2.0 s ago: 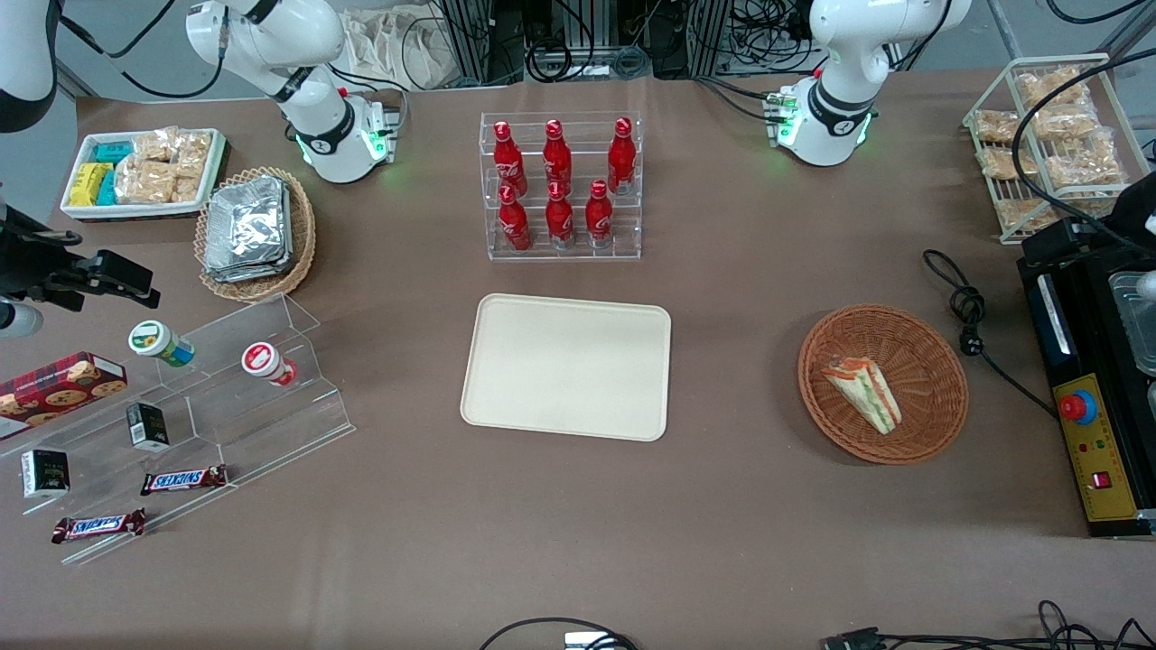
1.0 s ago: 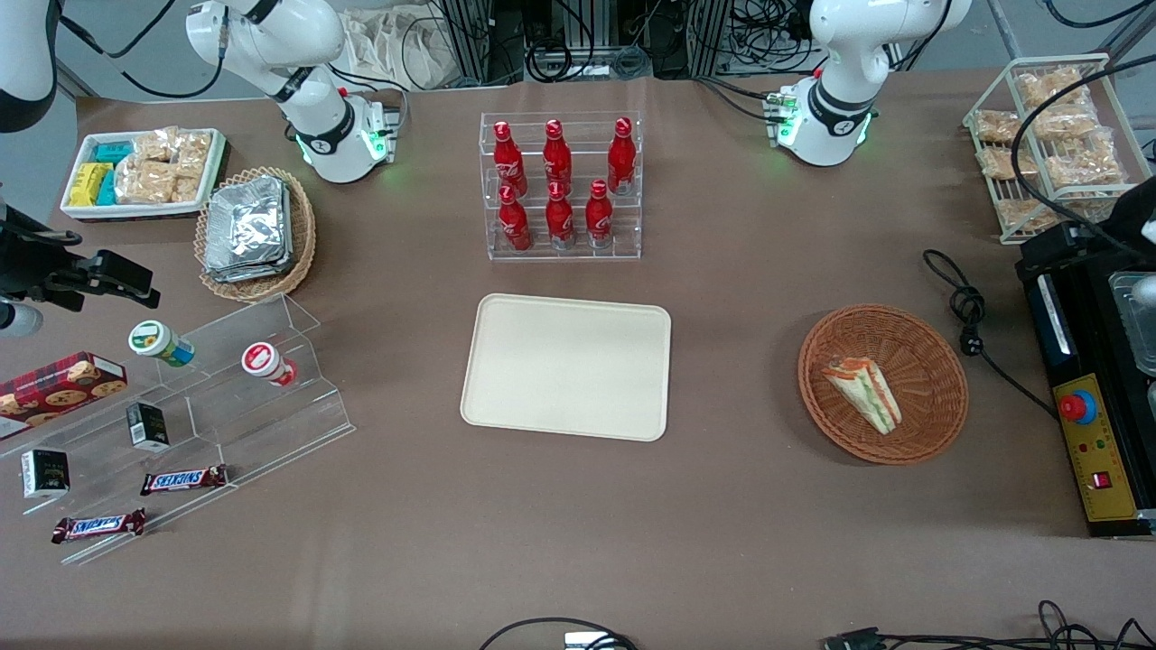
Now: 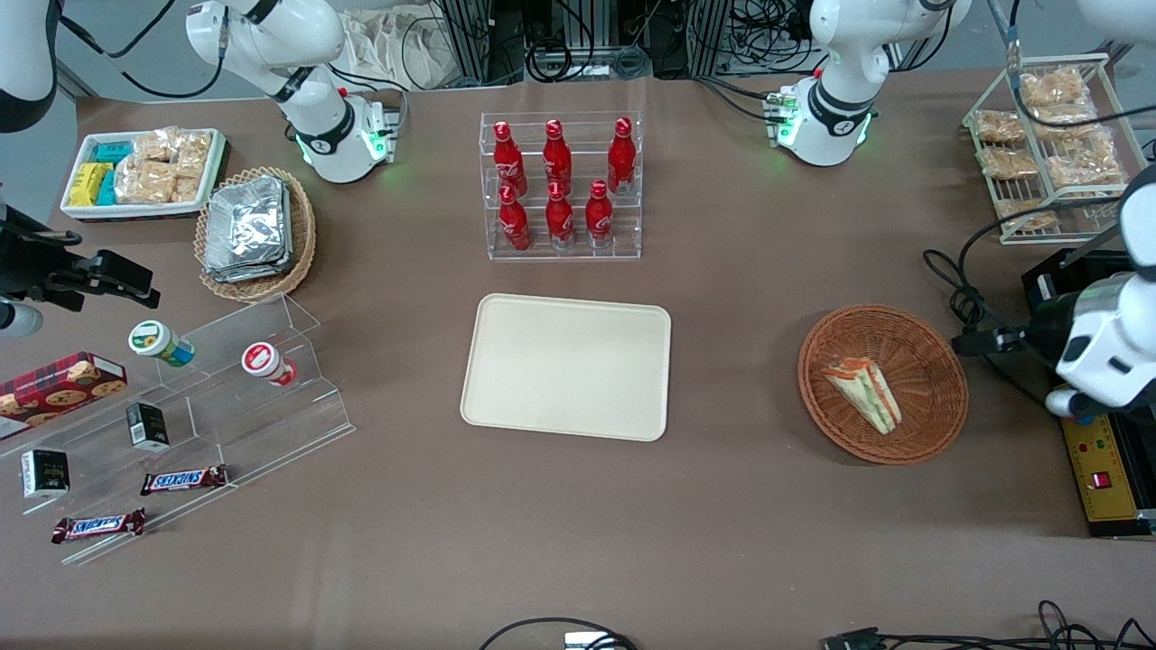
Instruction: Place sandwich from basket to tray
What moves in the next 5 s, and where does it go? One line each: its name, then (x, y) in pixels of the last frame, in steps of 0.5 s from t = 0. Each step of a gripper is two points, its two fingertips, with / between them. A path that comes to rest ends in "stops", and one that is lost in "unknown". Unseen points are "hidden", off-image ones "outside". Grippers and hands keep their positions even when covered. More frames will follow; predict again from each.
wrapped triangular sandwich: (865, 392) (865, 392) (865, 392) (865, 392) (866, 392) (876, 393) (885, 393) (892, 394) hidden hidden hidden
gripper: (955, 345)/(1011, 333) (899, 390)/(947, 365) (860, 412)/(902, 384) (852, 409)/(893, 381) (843, 397)/(884, 371) (843, 389)/(878, 366) (861, 385)/(871, 378) (884, 380)/(894, 376) (833, 368)/(844, 367) (735, 353)/(745, 354) (653, 354)/(663, 354)

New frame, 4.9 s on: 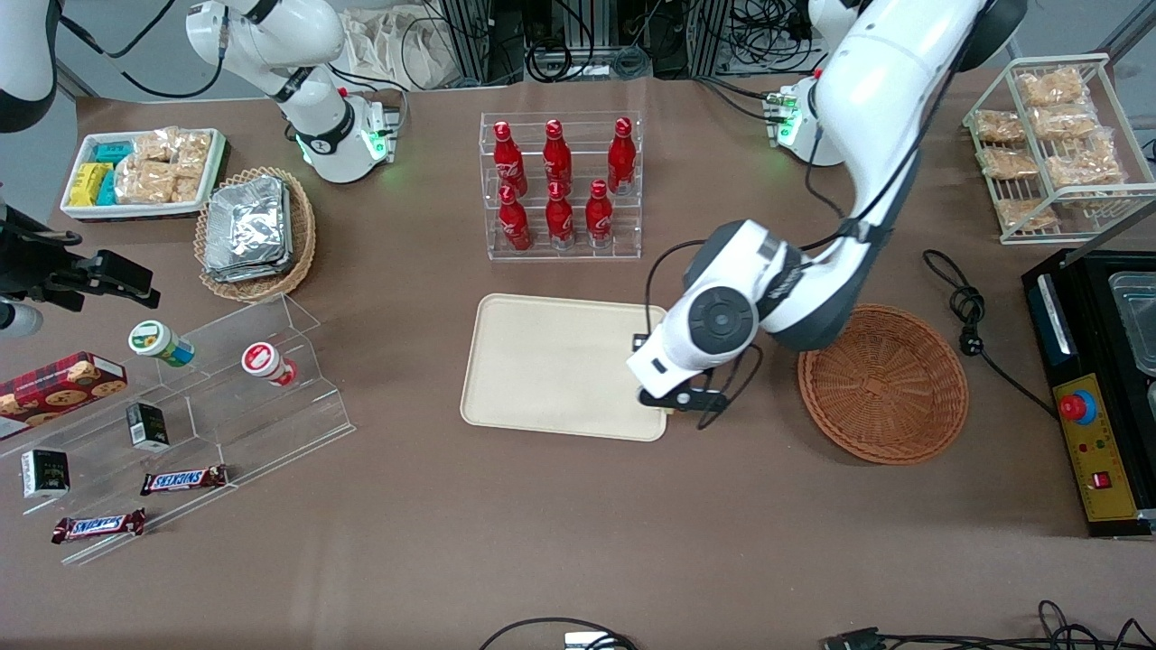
gripper: (660, 353)/(671, 354) (638, 350)/(649, 351) (633, 345)/(645, 346) (625, 348)/(649, 350) (615, 367)/(664, 371) (752, 406)/(814, 398) (918, 361)/(992, 351) (1007, 314)/(1081, 306) (1015, 294)/(1091, 287) (1007, 282)/(1082, 275) (995, 252)/(1069, 247)

